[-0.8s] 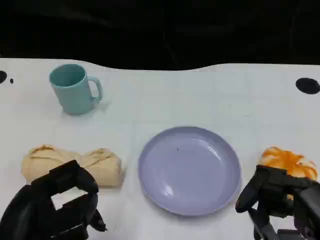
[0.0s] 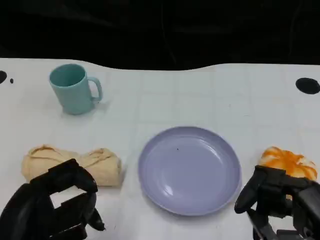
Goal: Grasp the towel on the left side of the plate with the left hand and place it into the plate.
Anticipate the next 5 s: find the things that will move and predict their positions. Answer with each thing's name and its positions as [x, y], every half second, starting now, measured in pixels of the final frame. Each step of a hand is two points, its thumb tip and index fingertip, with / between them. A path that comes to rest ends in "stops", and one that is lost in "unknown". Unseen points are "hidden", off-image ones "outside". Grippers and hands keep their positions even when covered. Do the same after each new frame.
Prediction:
rolled beige towel: [72, 167] [72, 167] [72, 167] [72, 167] [72, 167] [74, 168] [79, 153] [121, 139] [167, 135] [186, 151] [186, 159]
left robot hand: [93, 196]/[95, 190] [96, 190]/[100, 158] [99, 185]/[104, 126] [91, 185]/[98, 136] [82, 186]/[92, 154] [82, 185]/[94, 156] [86, 170]/[98, 141] [126, 158]/[138, 125] [171, 155]/[183, 121] [189, 169]/[201, 137] [185, 167]/[198, 124]
right robot hand: [250, 211]/[238, 210] [245, 212]/[233, 211] [241, 213]/[229, 213] [241, 214]/[229, 214] [242, 215]/[230, 214] [240, 216]/[228, 215] [238, 215]/[226, 215] [242, 216]/[230, 215] [248, 215]/[237, 215] [246, 217]/[234, 217] [246, 217]/[234, 216]

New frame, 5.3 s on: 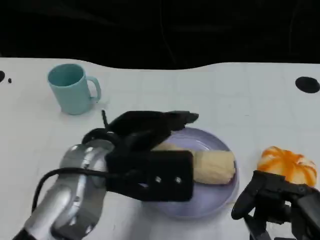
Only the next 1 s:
left robot hand: [182, 165]/[197, 116] [162, 163]/[175, 112] [95, 212]/[129, 164]

